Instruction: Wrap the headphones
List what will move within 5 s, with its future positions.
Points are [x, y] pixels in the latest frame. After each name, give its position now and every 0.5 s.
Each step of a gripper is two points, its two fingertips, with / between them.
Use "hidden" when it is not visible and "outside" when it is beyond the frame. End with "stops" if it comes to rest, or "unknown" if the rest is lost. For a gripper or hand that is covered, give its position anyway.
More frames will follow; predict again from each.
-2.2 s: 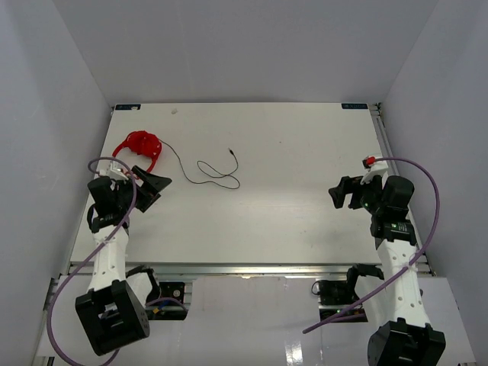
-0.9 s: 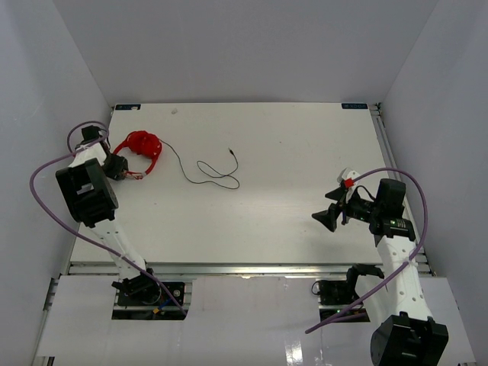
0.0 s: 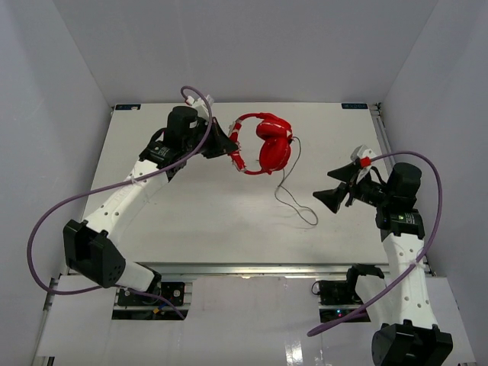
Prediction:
red headphones: [264, 143] [274, 140] [274, 134] [270, 135] [268, 121] [263, 98] [272, 148] [279, 192] [282, 200] [290, 210] [301, 204]
black headphone cable: [294, 191] [309, 186] [307, 180] [299, 183] [294, 178] [288, 168] [298, 175] [305, 183] [303, 190] [304, 192] [307, 190]
robot's left gripper: [236, 147]/[236, 147] [251, 149]/[251, 149] [243, 141]/[243, 141] [240, 144]/[240, 144] [236, 120]/[236, 120] [234, 107]/[234, 107] [253, 115]/[253, 115] [251, 185]/[251, 185] [257, 183]/[257, 183] [264, 190]/[264, 190] [277, 195]/[277, 195]
robot's right gripper: [313, 192]/[327, 173] [304, 192]/[310, 165] [302, 198]/[306, 166] [300, 180]/[314, 158] [288, 218]/[290, 204] [289, 211]/[289, 211] [307, 183]/[307, 183] [329, 156]/[329, 155] [320, 160]/[320, 159] [313, 161]/[314, 161] [312, 152]/[313, 152]

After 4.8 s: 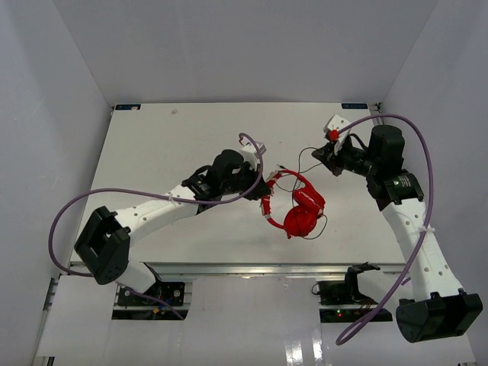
red headphones: [296, 205] [310, 202] [315, 209] [310, 202] [315, 187] [316, 165] [307, 143] [302, 130] [303, 132] [300, 130] [298, 128]
black headphone cable: [304, 191] [312, 189] [316, 194] [312, 192] [311, 186] [315, 170] [307, 157] [304, 145] [305, 147] [303, 146] [300, 146]
robot's left gripper: [270, 191]/[270, 191] [284, 190]/[284, 190] [289, 195]/[289, 195] [282, 187]/[282, 187] [289, 171]/[289, 171] [285, 156]/[285, 156] [271, 137]/[271, 137] [269, 130]/[269, 130] [269, 132]/[269, 132] [266, 130]/[266, 130] [265, 129]/[265, 129]
robot's right gripper: [312, 153]/[313, 152] [314, 154]/[314, 153] [326, 155]/[327, 154] [322, 160]/[322, 160] [303, 169]/[304, 166] [288, 178]/[291, 165] [284, 209]/[281, 191] [282, 220]/[276, 202] [285, 209]/[285, 187] [286, 201]/[289, 181] [277, 216]/[277, 206]

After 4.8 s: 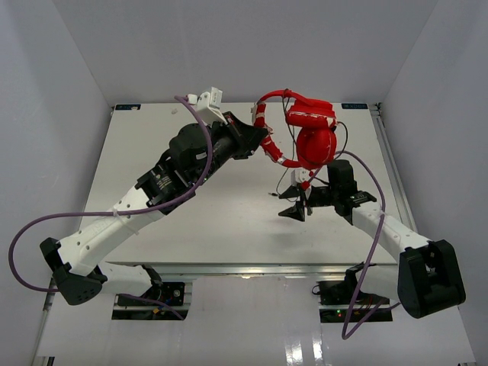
red headphones: [300, 130] [296, 126] [289, 121] [300, 122] [299, 162] [303, 189] [303, 202] [298, 204] [299, 200] [307, 190] [310, 174]
black headphone cable: [301, 146] [299, 145] [298, 141] [310, 139] [314, 166] [313, 189] [312, 195] [308, 202] [310, 202] [317, 192] [316, 174]
robot's left gripper: [266, 130]/[266, 130] [262, 126]/[262, 126] [243, 120]/[243, 120] [263, 123]/[263, 123] [272, 159]/[272, 159] [271, 177]/[271, 177] [275, 190]/[275, 190] [268, 187]/[268, 187] [267, 183]/[267, 183] [278, 170]/[278, 170] [275, 159]/[275, 159]
robot's right gripper: [278, 213]/[278, 197] [276, 218]/[276, 217] [299, 202]/[299, 202] [317, 192]/[317, 191] [334, 165]/[334, 164] [330, 153]/[330, 153] [326, 155]/[326, 154] [308, 174]/[309, 174] [299, 186]/[299, 185] [296, 189]/[297, 179] [293, 193]/[294, 185]

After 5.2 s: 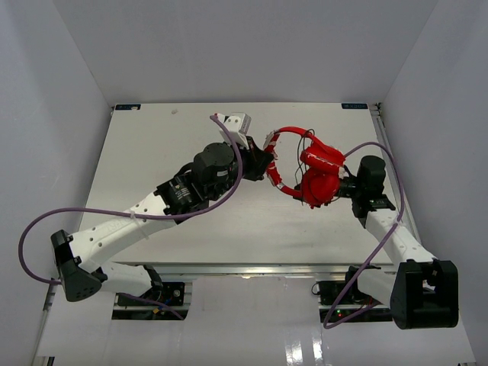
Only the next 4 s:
red headphones: [310, 167] [305, 158] [292, 149] [291, 156] [292, 173] [286, 190] [288, 197] stops
black headphone cable: [313, 167] [309, 163] [300, 154] [299, 160] [302, 177] [297, 196] [303, 211] stops
robot's left gripper: [272, 155]/[272, 155] [267, 150]/[267, 150] [253, 149]/[253, 149] [259, 158]/[259, 158] [261, 167]/[261, 167] [257, 188]/[257, 188] [257, 196]/[262, 196] [248, 188]/[271, 190] [224, 203]/[244, 214]
robot's right gripper: [293, 195]/[294, 187] [291, 193]/[291, 192] [299, 197]/[299, 196] [306, 200]/[306, 200] [304, 208]/[304, 207] [295, 213]/[295, 212] [291, 212]/[293, 208] [301, 203]/[315, 183] [323, 191]/[346, 181]

